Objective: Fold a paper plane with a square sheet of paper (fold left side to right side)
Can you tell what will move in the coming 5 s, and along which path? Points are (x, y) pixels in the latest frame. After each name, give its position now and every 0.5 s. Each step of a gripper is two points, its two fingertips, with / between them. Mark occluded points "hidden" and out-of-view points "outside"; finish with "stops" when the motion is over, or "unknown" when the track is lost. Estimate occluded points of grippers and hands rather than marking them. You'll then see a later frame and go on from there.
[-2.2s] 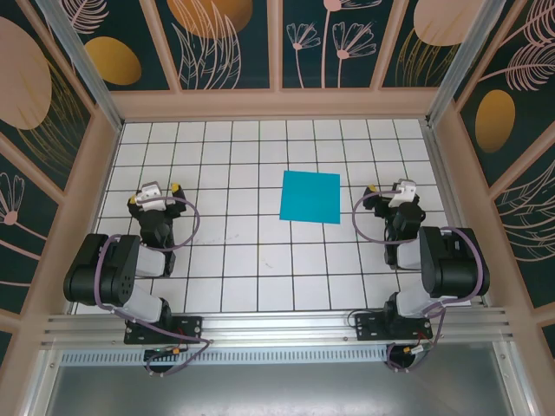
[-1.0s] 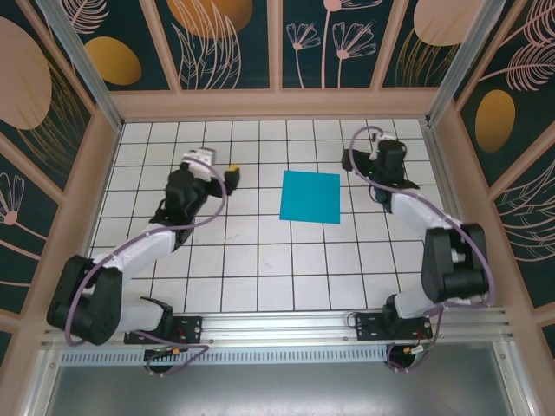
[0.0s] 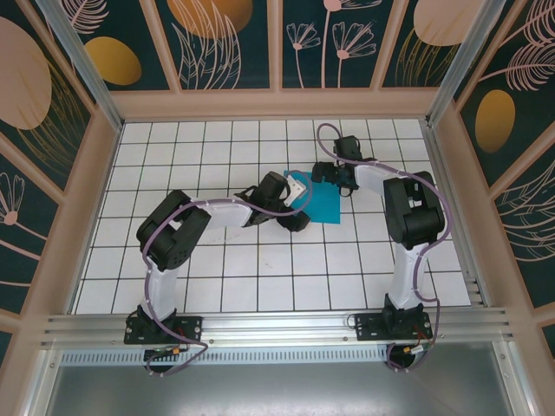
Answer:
blue paper sheet: (310, 197) (310, 197) (309, 197) (308, 197) (324, 192) (320, 172) (311, 180) (301, 188) (290, 210) (281, 228) (279, 228)
robot's left gripper: (288, 199)/(308, 217) (289, 203)/(308, 220) (290, 203)/(309, 220) (289, 203)/(308, 221) (251, 172)/(275, 182) (256, 162)/(273, 170) (272, 161)/(278, 170) (276, 175)/(276, 175) (269, 218)/(269, 218) (259, 225)/(259, 225) (257, 225)/(259, 224)
robot's right gripper: (316, 176)/(342, 178) (316, 178)/(339, 180) (312, 181)/(330, 183) (306, 193)/(315, 193) (320, 184)/(325, 185) (312, 168)/(314, 166) (296, 169)/(297, 166) (299, 165)/(305, 158) (315, 182)/(332, 186) (297, 204)/(307, 207) (291, 212)/(302, 214)

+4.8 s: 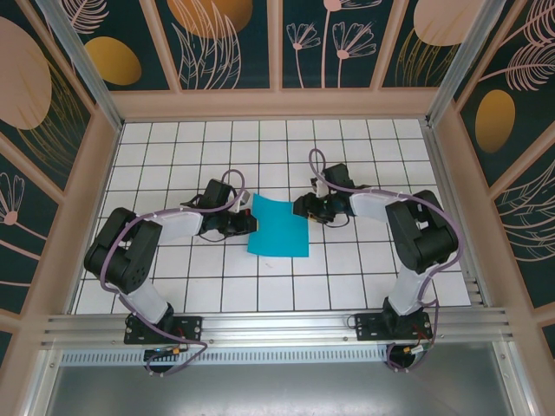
blue paper sheet: (279, 228) (279, 228) (283, 227) (286, 226) (289, 225) stops
robot's left gripper: (258, 226)/(258, 226) (258, 224)/(267, 221) (276, 221)/(287, 219) (280, 224)/(291, 222) (282, 223)/(293, 221) (278, 221)/(290, 220) (260, 217)/(276, 213) (269, 220)/(282, 216) (273, 222)/(284, 219) stops
robot's right gripper: (293, 212)/(303, 214) (289, 212)/(300, 215) (289, 212)/(299, 214) (297, 200)/(307, 205) (286, 204)/(293, 208) (287, 211)/(287, 211) (295, 213)/(295, 213) (296, 213)/(297, 213) (300, 211)/(304, 213) (315, 204)/(322, 207) (315, 204)/(322, 207)

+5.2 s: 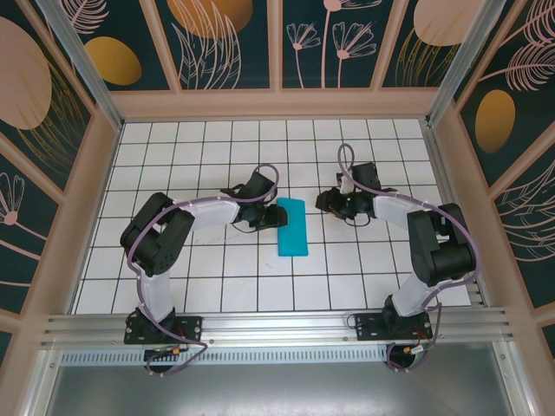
robot's left gripper: (275, 222)/(286, 220) (276, 223)/(287, 221) (276, 223)/(287, 221) (276, 223)/(287, 221) (276, 223)/(287, 221) (275, 223)/(287, 221) (275, 223)/(287, 221) (270, 216)/(285, 214) (288, 214)/(296, 212) (282, 227)/(289, 225) (280, 227)/(287, 225)
robot's right gripper: (315, 204)/(322, 207) (315, 205)/(322, 208) (315, 205)/(322, 208) (314, 206)/(321, 209) (309, 209)/(315, 211) (299, 220)/(302, 221) (298, 224)/(301, 225) stops

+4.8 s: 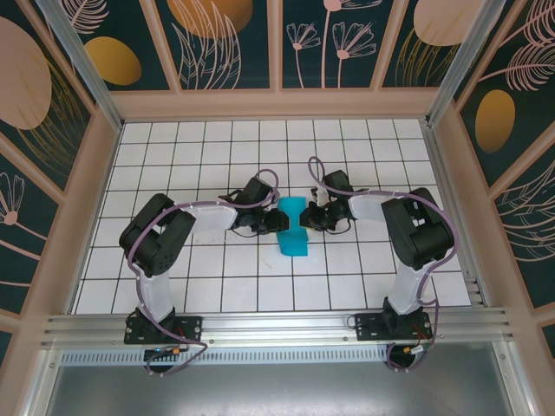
robot's left gripper: (281, 227)/(288, 225) (272, 225)/(281, 224) (287, 229)/(294, 227) (284, 240)/(291, 239) (284, 252)/(291, 252) (282, 261)/(290, 261) (284, 228)/(290, 227) (283, 238)/(289, 237) (283, 238)/(289, 237) (283, 238)/(289, 237) (285, 229)/(293, 228)
robot's right gripper: (299, 224)/(301, 225) (299, 224)/(301, 225) (298, 224)/(301, 225) (298, 224)/(300, 225) (297, 224)/(300, 224) (297, 224)/(300, 224) (297, 223)/(299, 224) (296, 223)/(298, 224) (298, 216)/(302, 217) (293, 246)/(294, 246) (294, 248)/(295, 248)

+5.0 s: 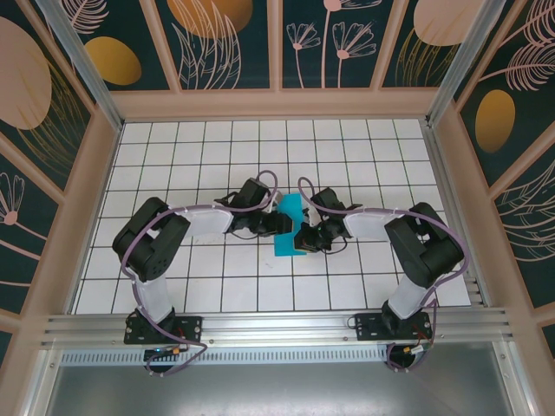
robot's left gripper: (285, 229)/(293, 227) (283, 225)/(291, 223) (283, 221)/(292, 219) (284, 215)/(294, 212) (279, 200)/(287, 198) (269, 192)/(277, 189) (288, 203)/(295, 202) (287, 202)/(295, 200) (286, 192)/(294, 190) (276, 182)/(286, 179) (259, 184)/(270, 182)
robot's right gripper: (294, 248)/(295, 248) (293, 248)/(295, 248) (293, 247)/(295, 247) (292, 244)/(294, 244) (292, 243)/(294, 244) (292, 243)/(294, 243) (292, 243)/(294, 243) (293, 243)/(294, 243) (293, 243)/(294, 243) (292, 242)/(294, 242) (305, 210)/(314, 212)

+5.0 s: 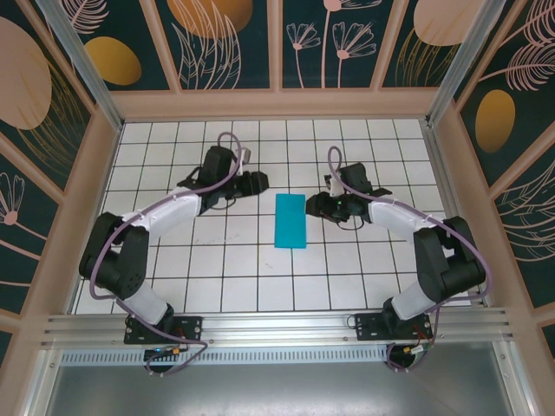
robot's left gripper: (259, 183)/(269, 181) (279, 221)/(287, 219) (279, 225)/(287, 223) (279, 228)/(286, 226) (275, 220)/(284, 219) (279, 225)/(291, 229) (290, 231)/(307, 240) (291, 231)/(308, 241) (294, 232)/(301, 237) (300, 235)/(300, 236) (298, 232)/(298, 232)
robot's right gripper: (304, 210)/(314, 212) (303, 223)/(311, 226) (299, 228)/(307, 232) (297, 227)/(303, 230) (298, 223)/(304, 226) (295, 211)/(300, 213) (294, 210)/(298, 213) (294, 210)/(298, 213) (295, 210)/(298, 213) (294, 209)/(301, 213) (318, 205)/(324, 209)

